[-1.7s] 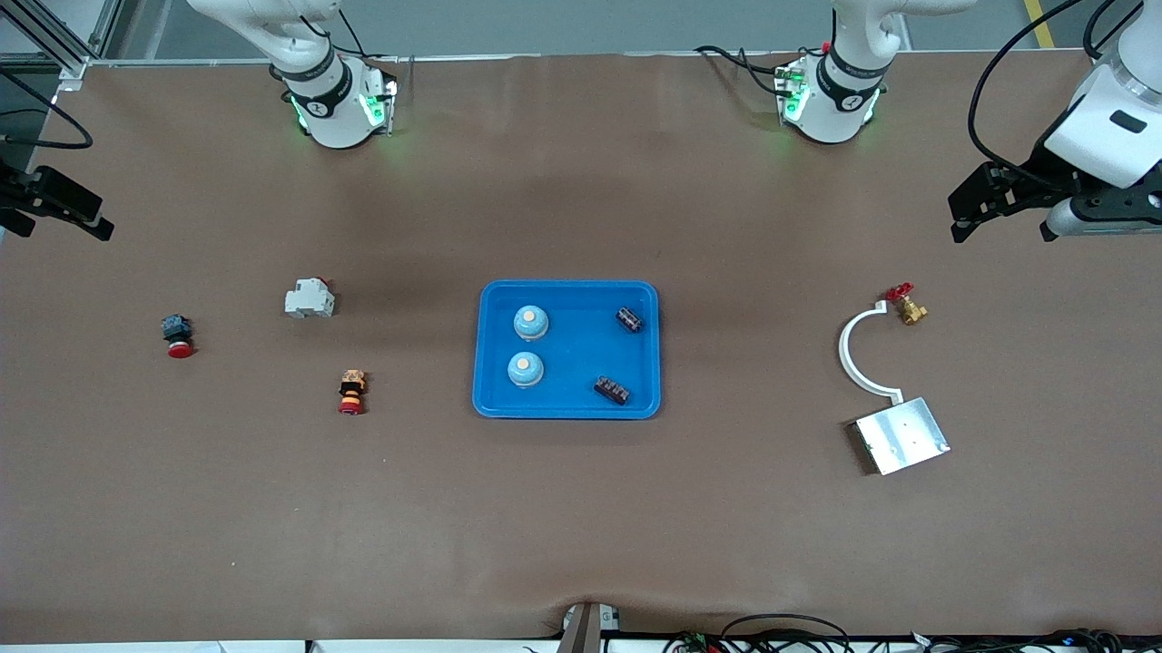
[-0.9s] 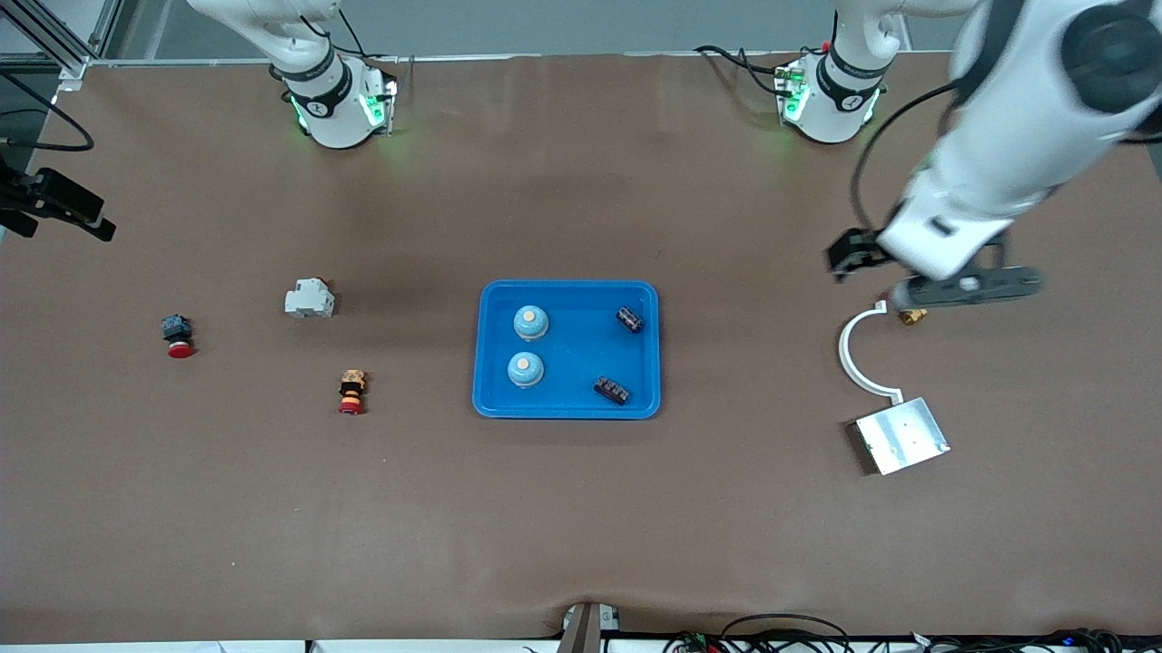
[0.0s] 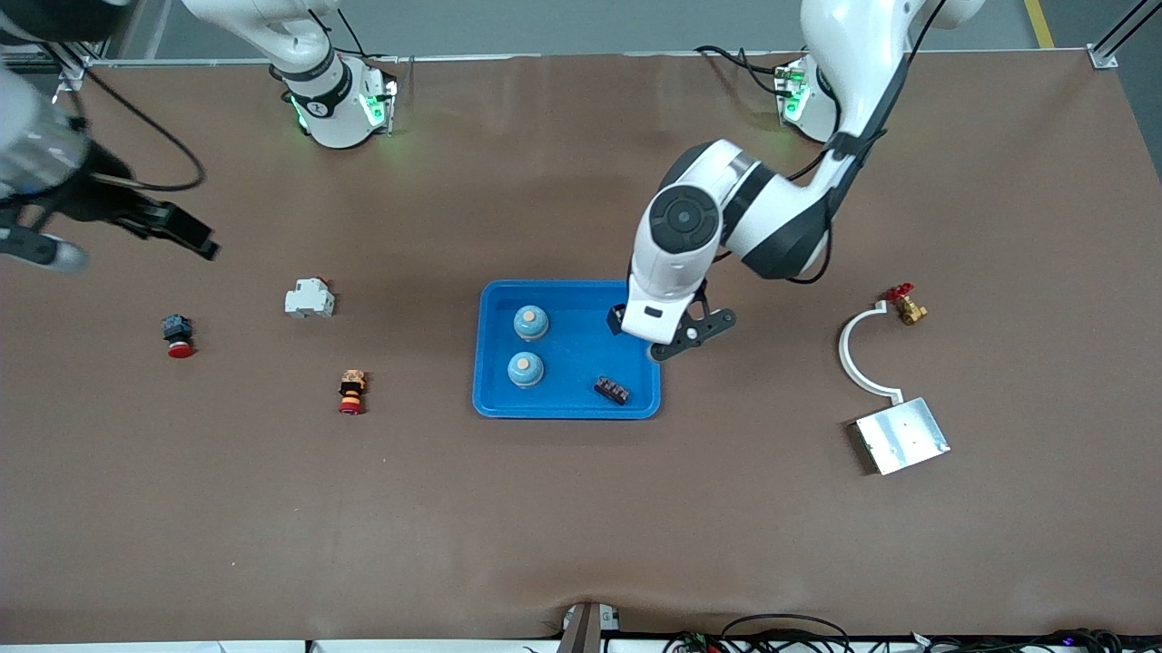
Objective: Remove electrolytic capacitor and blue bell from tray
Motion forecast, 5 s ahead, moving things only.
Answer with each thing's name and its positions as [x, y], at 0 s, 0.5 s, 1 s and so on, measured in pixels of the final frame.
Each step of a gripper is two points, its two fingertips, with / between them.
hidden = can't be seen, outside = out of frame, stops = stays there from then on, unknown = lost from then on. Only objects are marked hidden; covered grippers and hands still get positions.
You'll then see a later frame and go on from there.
blue bell: [525, 368] [525, 368] [525, 368] [525, 368] [525, 368] [525, 368] [524, 368] [521, 368] hidden [295, 345] [232, 327]
robot's left gripper: [628, 328]/[676, 304] [608, 346]/[644, 314] [603, 351]/[636, 319] [610, 347]/[642, 315] [606, 338]/[633, 305] [618, 329]/[628, 317] [647, 353]/[658, 339] [739, 353]/[753, 340] [819, 362]/[835, 351] [892, 365]/[910, 357] [885, 349]/[902, 342]
robot's right gripper: [152, 234]/[211, 253] [326, 253]/[370, 284] [436, 293]/[470, 328] [481, 324]/[509, 361] [495, 346]/[522, 383] [504, 348]/[529, 384] [513, 358]/[531, 384] [504, 356]/[525, 380] [407, 353]/[440, 370] [271, 347]/[307, 351] [216, 333]/[250, 329]

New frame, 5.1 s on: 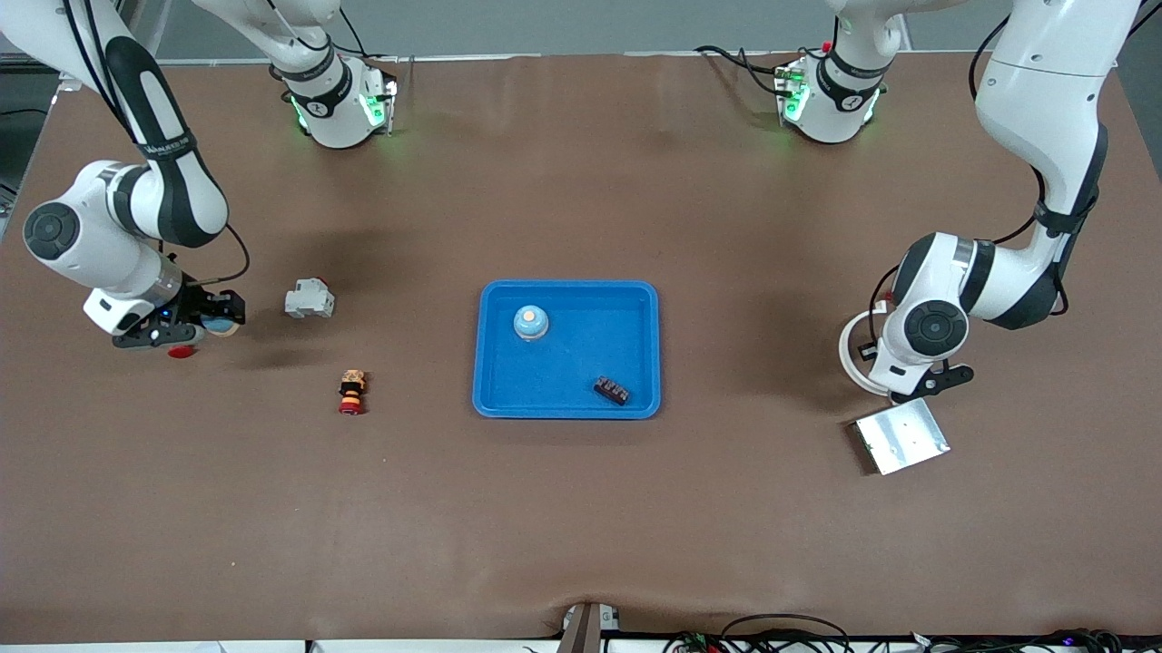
blue bell: [220, 319] [225, 298] [228, 293] stops
robot's left gripper: [885, 346]/[902, 340] [879, 362]/[919, 346] [810, 384]/[858, 361] [693, 388]/[734, 359] [634, 395]/[671, 361] [594, 402]/[627, 368] [588, 399]/[613, 373] [592, 400]/[614, 377] [599, 394]/[610, 382] [607, 392]/[618, 380] [694, 417]/[706, 403]
robot's right gripper: [207, 324]/[241, 320] [214, 302]/[245, 298] [204, 290]/[234, 286] [218, 291]/[247, 288] [223, 296]/[252, 292] [218, 303]/[261, 296] [241, 298]/[287, 299] [373, 278]/[416, 296] [475, 292]/[512, 318] [504, 310]/[539, 337] [517, 313]/[550, 339]

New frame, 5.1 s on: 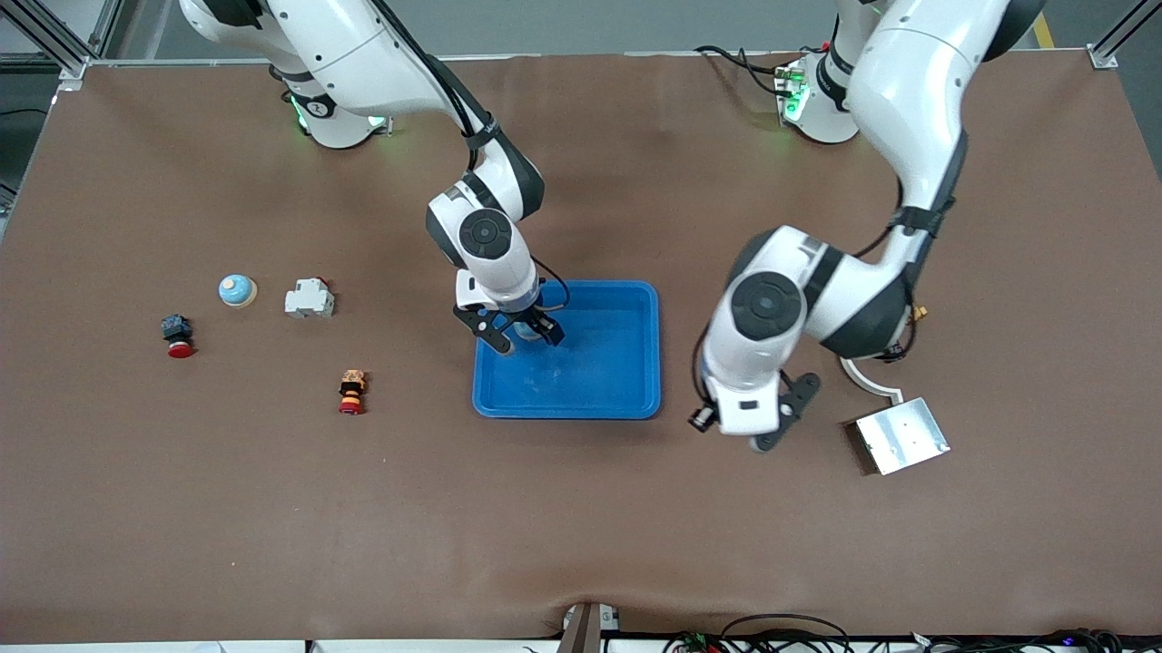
blue bell: [530, 323] [530, 323] [530, 323] [496, 333] [386, 346] [267, 356] [241, 360] [255, 364] [269, 368] stops
robot's left gripper: [712, 419]/[723, 404] [776, 381]/[788, 369] [793, 368]/[806, 358] [805, 374]/[822, 362] [797, 406]/[837, 376] [803, 436]/[845, 402] [823, 435]/[875, 407] [884, 398]/[949, 371] [956, 324]/[1033, 308] [1007, 219]/[1092, 212] [1000, 195]/[1086, 189]
robot's right gripper: [517, 313]/[550, 339] [515, 312]/[549, 339] [520, 315]/[547, 339] [514, 319]/[538, 340] [383, 343]/[414, 358] [238, 359]/[271, 364] [226, 357]/[257, 358] [242, 364]/[273, 365] [257, 369]/[288, 370] [262, 373]/[293, 375] [254, 372]/[297, 375]

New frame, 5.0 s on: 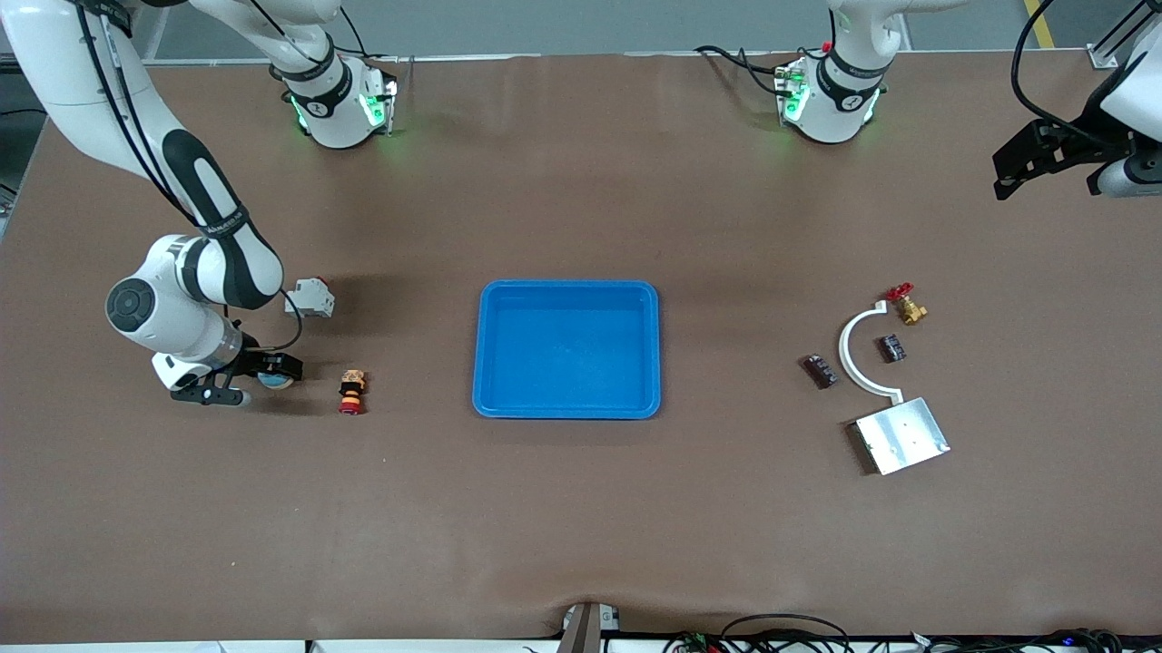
robot's left gripper: [1000, 195]/[1086, 189] [1003, 197]/[1089, 191] [1008, 197]/[1095, 192] [1010, 200]/[1098, 194] [1005, 200]/[1092, 195] [1003, 199]/[1091, 194] [999, 198]/[1086, 194] [998, 198]/[1086, 194] [992, 197]/[1079, 194] [981, 203]/[1065, 201] [982, 189]/[1066, 187]
robot's right gripper: [254, 372]/[297, 375] [252, 374]/[295, 377] [191, 349]/[242, 351] [129, 281]/[192, 282] [76, 239]/[146, 242] [55, 232]/[126, 237] [50, 232]/[121, 237] [36, 229]/[110, 231] [40, 226]/[114, 227] stops

